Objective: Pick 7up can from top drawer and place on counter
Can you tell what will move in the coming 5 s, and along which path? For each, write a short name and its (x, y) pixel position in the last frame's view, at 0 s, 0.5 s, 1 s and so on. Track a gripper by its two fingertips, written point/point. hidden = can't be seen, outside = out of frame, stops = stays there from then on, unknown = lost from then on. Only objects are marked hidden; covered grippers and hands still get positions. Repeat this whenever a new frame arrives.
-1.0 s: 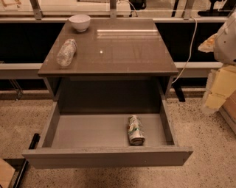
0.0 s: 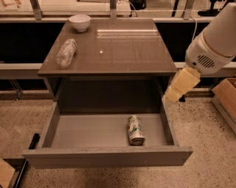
7up can: (136, 130) (136, 130) (136, 130) (136, 130) (136, 130) (136, 130) (136, 130) (136, 130) (136, 130) (135, 129) (136, 123)
robot gripper with yellow fingers: (167, 103)/(189, 61) (157, 100)/(185, 62) (138, 98)/(171, 67) (120, 105)/(155, 79) (113, 110)/(149, 88) (113, 113)/(149, 94) (112, 117)/(148, 101) (115, 125)/(149, 114) (121, 134)/(147, 127) (126, 130)/(144, 124) (127, 123)/(145, 117)

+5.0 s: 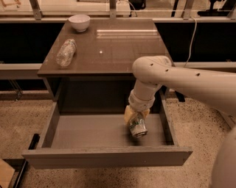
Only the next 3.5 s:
7up can: (136, 123) (144, 104) (153, 75) (152, 59) (147, 47) (137, 47) (134, 50) (134, 52)
robot gripper with yellow fingers: (127, 123)/(145, 117) (134, 105)/(153, 97) (143, 76)/(163, 68) (143, 61)/(161, 53) (137, 49)/(155, 41) (128, 49)/(144, 41) (124, 50)/(142, 42) (123, 51)/(142, 43)

